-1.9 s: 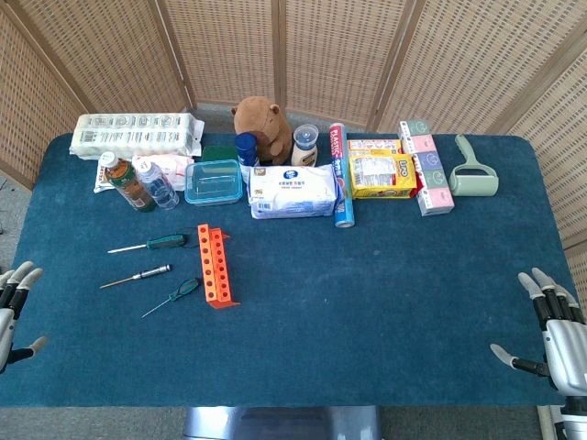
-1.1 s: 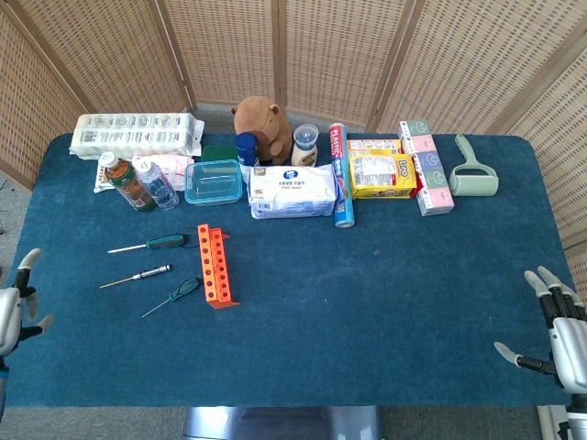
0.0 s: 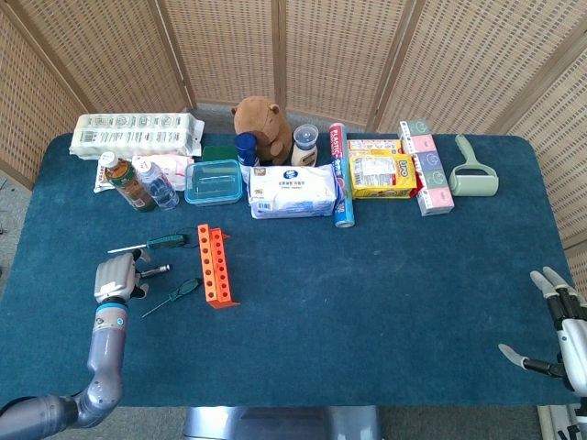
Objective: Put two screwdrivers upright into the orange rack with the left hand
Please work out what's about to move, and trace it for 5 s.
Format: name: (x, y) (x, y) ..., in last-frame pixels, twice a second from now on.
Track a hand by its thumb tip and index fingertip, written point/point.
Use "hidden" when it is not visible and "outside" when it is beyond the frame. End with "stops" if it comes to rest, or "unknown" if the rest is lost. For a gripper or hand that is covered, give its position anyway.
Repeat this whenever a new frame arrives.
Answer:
silver-handled screwdriver: (140, 276) (140, 276) (140, 276) (140, 274) (143, 272) (150, 271) (146, 281) (158, 311) (171, 329) (175, 318) (180, 306)
left robot hand: (147, 285)/(150, 260) (157, 281)/(161, 260) (160, 279)/(165, 263) (159, 279)/(165, 270) (161, 280)/(167, 272) (159, 276)/(170, 269) (147, 287)/(158, 278) (150, 321)/(163, 310) (155, 341)/(169, 332) (158, 332)/(173, 323) (164, 322)/(179, 312)

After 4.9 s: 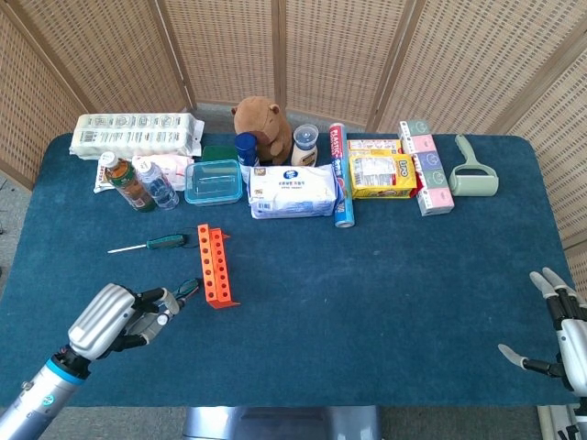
silver-handled screwdriver: (178, 305) (186, 307) (190, 309) (191, 305) (194, 296) (207, 294) (220, 296) (222, 296) (222, 296) (222, 292) (221, 291)
left robot hand: (162, 322)/(177, 312) (171, 322)/(184, 312) (173, 324)/(188, 314) (173, 318)/(187, 309) (177, 302)/(190, 294) (184, 290)/(199, 276) (188, 284)/(203, 263) (198, 300)/(220, 254) (218, 310)/(247, 256) (223, 299)/(252, 243) (213, 295)/(239, 235)

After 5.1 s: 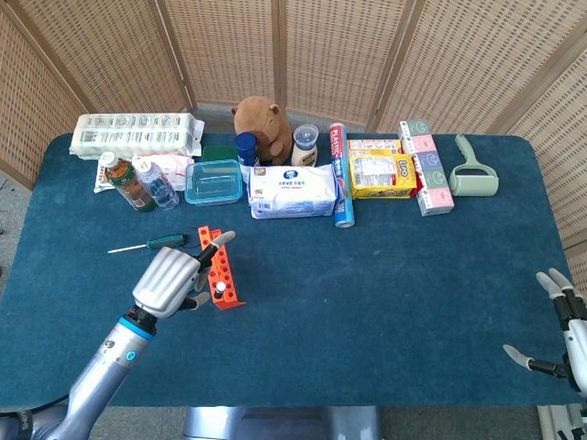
left robot hand: (209, 294)/(235, 234) (211, 299)/(225, 271) (219, 299)/(235, 276) (228, 303)/(244, 279) (229, 309)/(246, 288) (224, 313)/(242, 297) (222, 313)/(240, 298) (212, 313)/(231, 297) (204, 314)/(221, 296) (194, 302)/(212, 276) (147, 271)/(164, 231)

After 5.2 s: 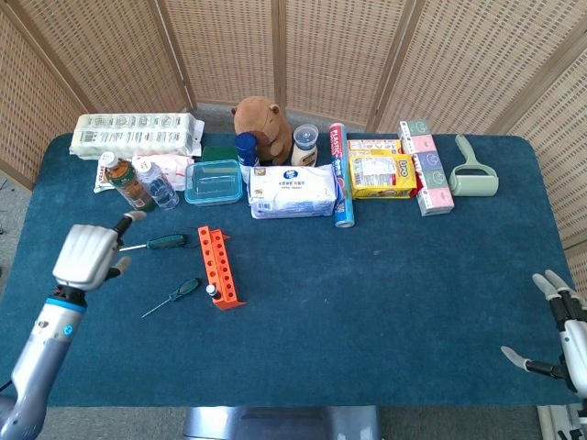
large green-handled screwdriver: (152, 244) (152, 244) (152, 244) (152, 244) (152, 244) (152, 244) (153, 244) (150, 242) (141, 236) (131, 238) (153, 254)
left robot hand: (129, 259)/(146, 215) (130, 246)/(138, 220) (142, 244)/(148, 220) (147, 249)/(151, 225) (157, 255)/(161, 229) (163, 254)/(167, 230) (164, 252)/(169, 232) (160, 247)/(166, 232) (149, 240)/(158, 226) (136, 244)/(145, 228) (146, 261)/(158, 244)

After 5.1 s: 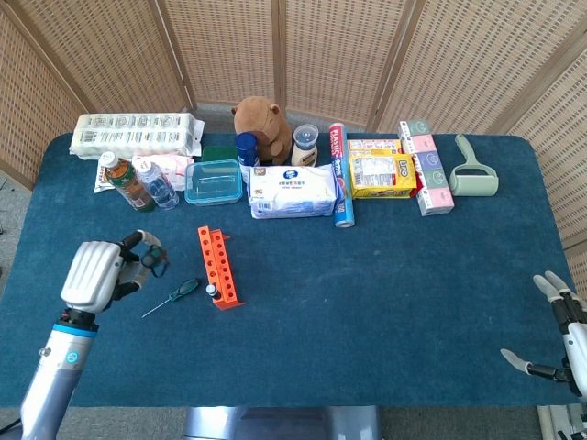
large green-handled screwdriver: (158, 257) (185, 269) (194, 275) (194, 278) (194, 280) (193, 279) (193, 280) (194, 280) (192, 279) (191, 278) (192, 270)
left robot hand: (149, 265)/(160, 247) (175, 279)/(188, 258) (184, 285)/(198, 266) (183, 289)/(198, 271) (183, 289)/(197, 271) (182, 289)/(197, 270) (182, 291)/(197, 272) (183, 289)/(198, 270) (182, 288)/(196, 270) (179, 285)/(194, 267) (178, 274)/(190, 256)

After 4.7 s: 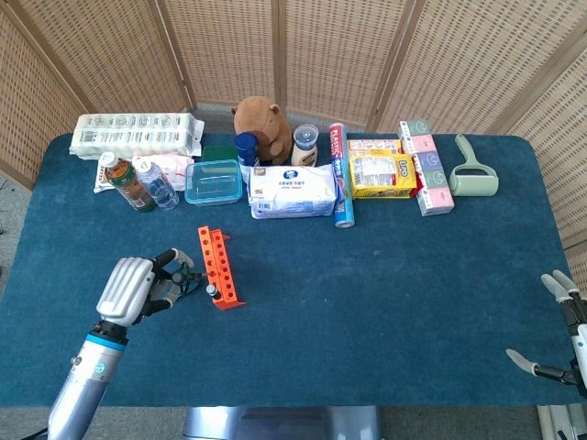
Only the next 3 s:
large green-handled screwdriver: (191, 277) (194, 266) (203, 268) (201, 269) (207, 269) stops
left robot hand: (178, 283)/(193, 266) (178, 269)/(189, 250) (187, 270)/(199, 252) (194, 280)/(196, 252) (191, 281)/(193, 239) (167, 295)/(172, 240) (134, 314)/(143, 253)

